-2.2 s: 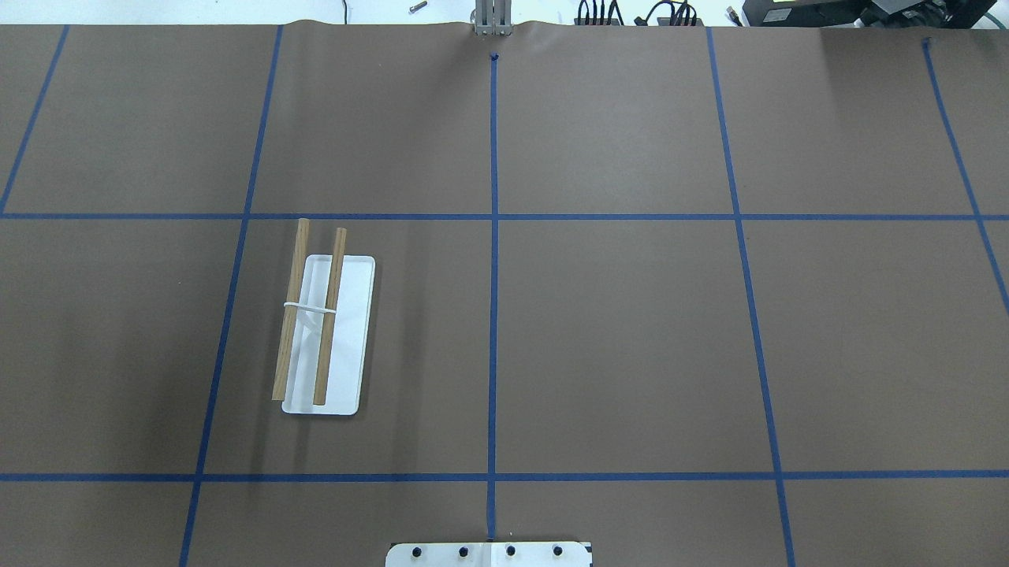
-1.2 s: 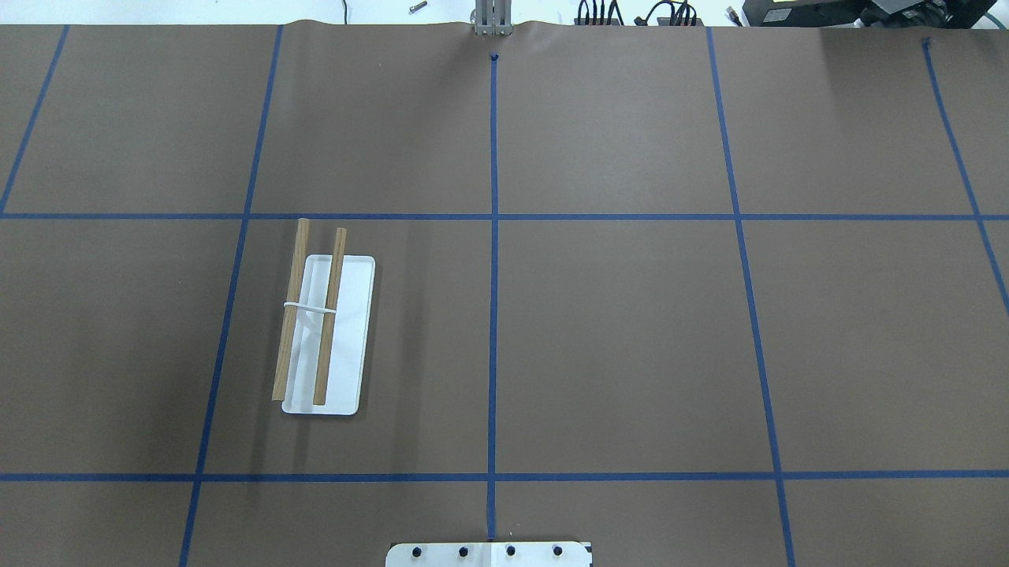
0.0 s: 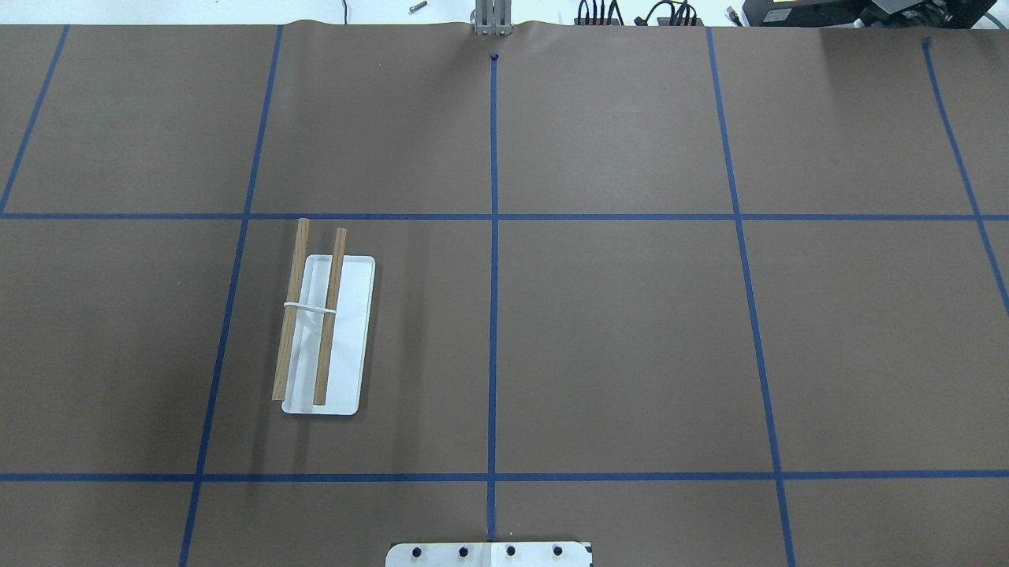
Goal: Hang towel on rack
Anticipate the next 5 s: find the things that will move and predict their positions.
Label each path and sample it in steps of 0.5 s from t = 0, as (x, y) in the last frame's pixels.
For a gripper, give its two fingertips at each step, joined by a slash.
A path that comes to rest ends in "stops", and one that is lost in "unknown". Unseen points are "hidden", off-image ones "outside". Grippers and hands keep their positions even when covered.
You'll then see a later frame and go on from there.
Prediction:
grey and blue towel: hidden hidden hidden hidden hidden hidden (995, 181) (938, 161) (876, 145) (801, 142) (728, 139)
robot's left gripper: outside outside outside outside outside outside outside outside (145, 91)/(203, 64) (293, 125)/(344, 68) (395, 166)/(433, 94)
robot's right gripper: outside outside outside outside outside outside outside outside (924, 96)/(926, 96) (847, 94)/(849, 94) (774, 92)/(777, 92)

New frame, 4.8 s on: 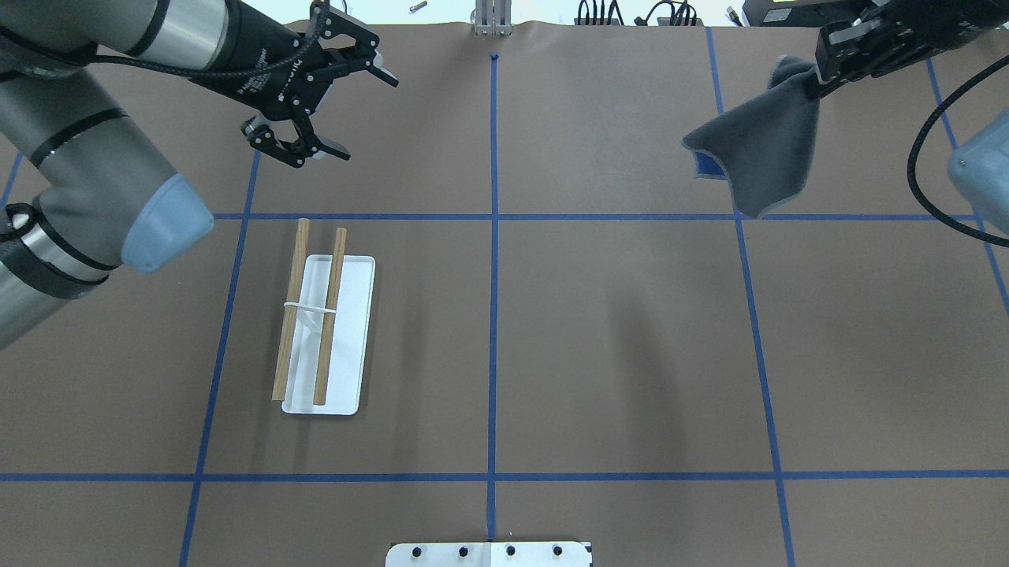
grey and blue towel: (761, 140) (693, 140) (651, 155) (621, 167) (608, 174) (606, 176) (540, 208) (498, 231) (450, 250) (374, 289) (338, 313)
robot's left gripper: (349, 150)/(393, 84) (449, 178)/(482, 103) (513, 201)/(537, 133) (531, 201)/(551, 132) (535, 200)/(553, 130) (545, 181)/(551, 155) (528, 179)/(529, 178) (486, 176)/(487, 175) (460, 189)/(461, 187) (360, 243)/(361, 242) (306, 266)/(307, 264)
robot's right gripper: (806, 91)/(808, 91) (737, 97)/(739, 97) (690, 119)/(692, 119) (654, 129)/(656, 128) (643, 141)/(645, 140) (640, 144)/(643, 143) (642, 138)/(666, 129) (670, 130)/(741, 107) (726, 105)/(798, 92) (766, 111)/(837, 104) (773, 108)/(844, 102)

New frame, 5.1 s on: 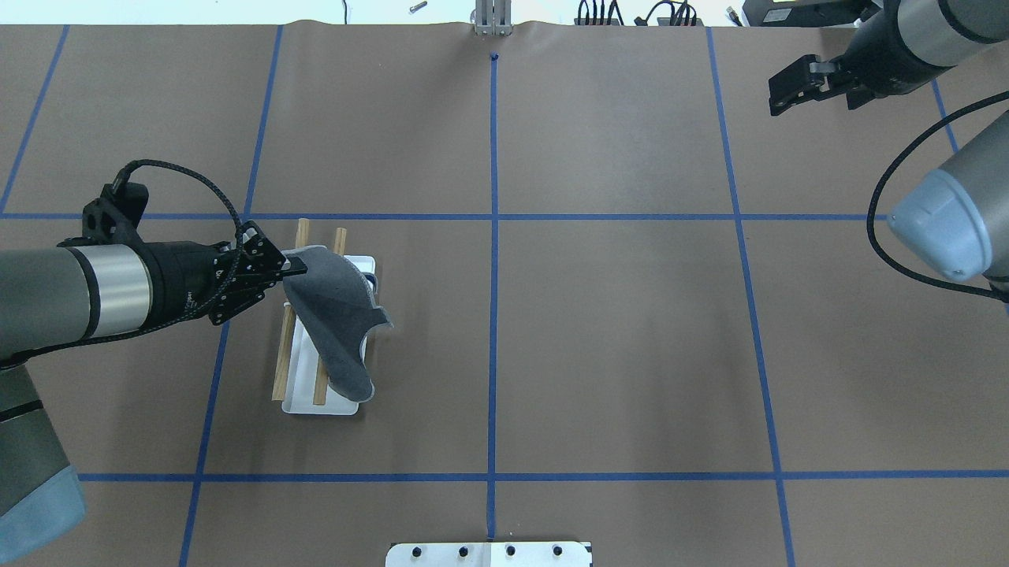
grey and blue towel: (336, 315) (315, 310) (306, 307) (303, 307) (295, 307) (297, 309) (306, 312) (315, 314) stops
robot's left gripper: (300, 267)/(301, 265) (243, 263)/(243, 262) (221, 261)/(222, 260) (216, 263)/(216, 262) (203, 273)/(204, 270) (196, 281)/(206, 264) (158, 285)/(191, 239) (41, 222)/(90, 193) outside outside outside
robot's right gripper: (774, 107)/(845, 101) (776, 103)/(847, 97) (779, 101)/(851, 95) (782, 101)/(854, 95) (789, 107)/(860, 103) (811, 132)/(881, 128) (831, 150)/(901, 146) (876, 157)/(946, 150) (960, 169)/outside (1006, 195)/outside (1005, 201)/outside

